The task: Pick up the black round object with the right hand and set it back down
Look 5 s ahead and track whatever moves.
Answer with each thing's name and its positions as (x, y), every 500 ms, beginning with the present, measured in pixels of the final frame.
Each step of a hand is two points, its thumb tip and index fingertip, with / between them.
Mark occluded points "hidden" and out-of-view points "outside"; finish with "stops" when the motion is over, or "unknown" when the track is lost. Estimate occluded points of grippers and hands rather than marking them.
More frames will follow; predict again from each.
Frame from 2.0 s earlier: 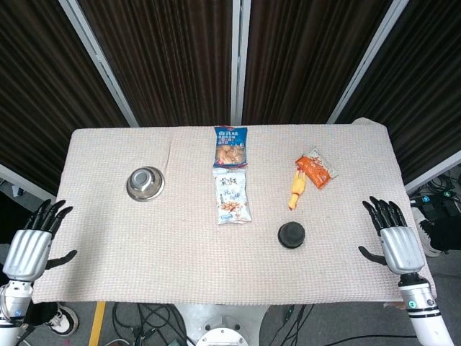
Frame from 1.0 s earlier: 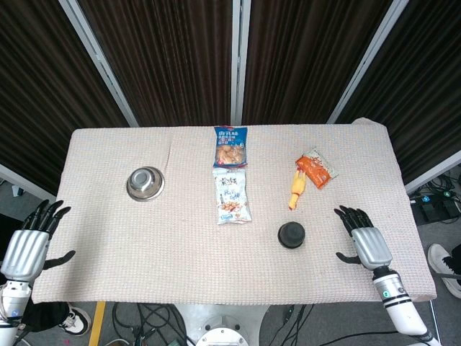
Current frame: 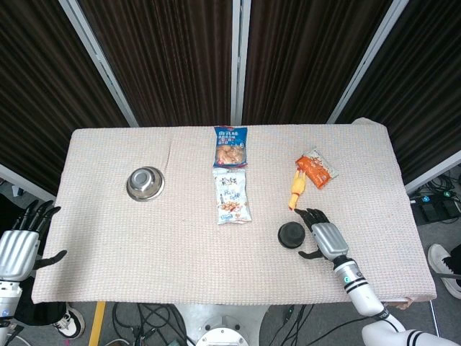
black round dice cup cover: (292, 234) (292, 234) (292, 234) (292, 234) (292, 234) (295, 228) (306, 208) (332, 197) (330, 189) (326, 213) (270, 219)
black round dice cup base: (291, 236) (291, 236) (291, 236) (291, 236) (291, 236) (295, 229) (305, 209) (331, 198) (328, 190) (325, 214) (270, 220)
right robot hand: (299, 252)/(295, 210) (290, 252)/(286, 210) (291, 249)/(289, 208) (291, 249)/(288, 209) (290, 249)/(287, 208) (294, 242)/(290, 211) (303, 225)/(302, 193) (327, 214)/(329, 180) (321, 208)/(326, 171) (322, 228)/(321, 197) (270, 234)/(263, 205)

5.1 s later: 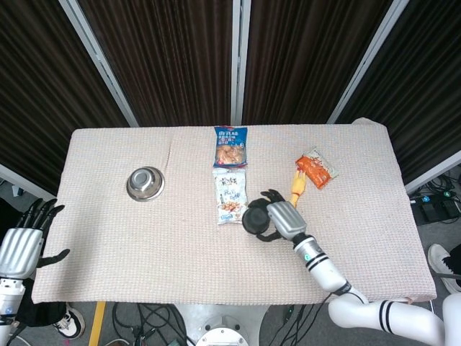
black round dice cup cover: (256, 220) (317, 204) (271, 213) (285, 209) (289, 207) (291, 211) (316, 217) (301, 228) stops
black round dice cup base: (256, 221) (317, 205) (271, 214) (285, 210) (288, 208) (291, 212) (315, 218) (301, 230) stops
left robot hand: (69, 250)/(64, 206) (74, 250)/(70, 206) (72, 251)/(67, 208) (72, 251)/(67, 208) (75, 251)/(71, 208) (78, 252)/(74, 208) (78, 254)/(75, 210) (75, 254)/(71, 211) stops
right robot hand: (257, 235)/(249, 206) (314, 220)/(313, 189) (272, 229)/(266, 198) (285, 225)/(280, 194) (288, 223)/(283, 191) (292, 227)/(286, 196) (315, 233)/(310, 203) (302, 244)/(294, 215) (303, 246)/(294, 212) (303, 247)/(295, 208) (303, 242)/(297, 205)

